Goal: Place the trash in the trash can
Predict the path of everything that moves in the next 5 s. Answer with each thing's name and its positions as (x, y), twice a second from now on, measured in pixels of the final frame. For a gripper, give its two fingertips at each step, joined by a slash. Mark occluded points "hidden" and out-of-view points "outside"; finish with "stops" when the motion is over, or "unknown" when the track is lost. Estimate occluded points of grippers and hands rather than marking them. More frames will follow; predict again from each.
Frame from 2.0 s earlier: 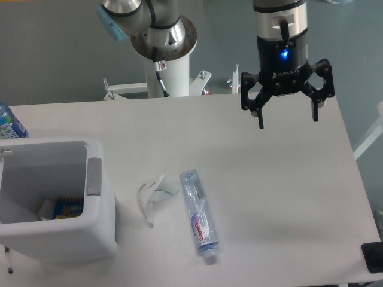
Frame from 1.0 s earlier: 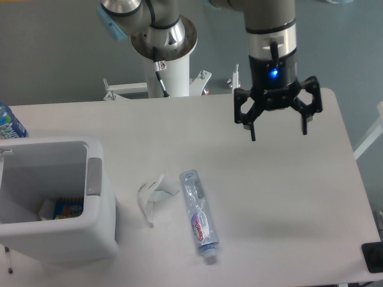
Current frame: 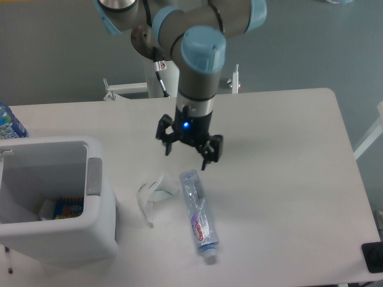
crumpled white wrapper: (156, 197) (156, 197) (156, 197) (157, 198) (162, 203) (168, 200) (149, 186) (88, 180) (49, 187) (66, 197) (72, 199)
gripper: (200, 166)/(168, 152) (183, 183)/(152, 169) (169, 189)/(143, 177) (157, 183)/(157, 183) (159, 185)/(159, 185) (170, 171)/(170, 171) (154, 143)/(154, 143) (87, 142)/(87, 142) (43, 159)/(43, 159) (79, 169)/(32, 145) (123, 174)/(73, 160)

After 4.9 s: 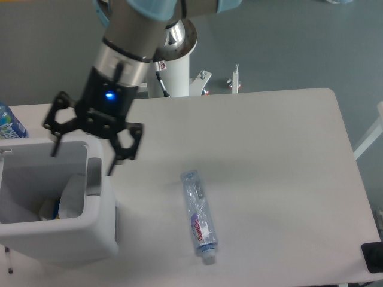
gripper: (97, 173)/(48, 153) (185, 178)/(135, 177) (201, 200)/(159, 204) (221, 216)/(184, 221) (228, 218)/(193, 224) (224, 218)/(190, 222) (219, 216)/(186, 219) (221, 215)/(188, 217) (218, 215)/(186, 217) (216, 214)/(188, 216) (215, 215)/(190, 216)

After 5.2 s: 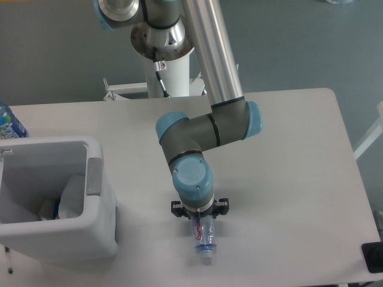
clear plastic bottle: (201, 215) (201, 215) (202, 216) (205, 220) (210, 226) (215, 232) (218, 219) (199, 203) (131, 199) (57, 199) (41, 199)
gripper: (214, 215)/(191, 216) (214, 215)/(192, 216) (213, 215)/(192, 216) (214, 216)/(193, 217) (222, 226)/(199, 227) (226, 234)/(199, 234) (229, 216)/(195, 212) (216, 196)/(180, 192) (153, 201)/(116, 194) (71, 205)/(34, 193) (51, 198)/(10, 181)

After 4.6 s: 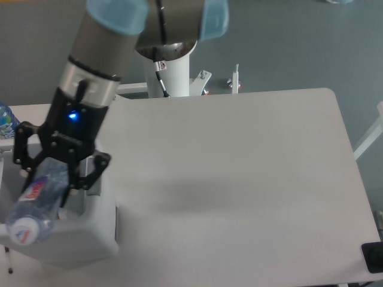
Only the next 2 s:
gripper: (60, 205)/(25, 192) (56, 196)/(6, 176) (71, 196)/(18, 176) (168, 191)/(110, 189) (258, 159)/(204, 171)

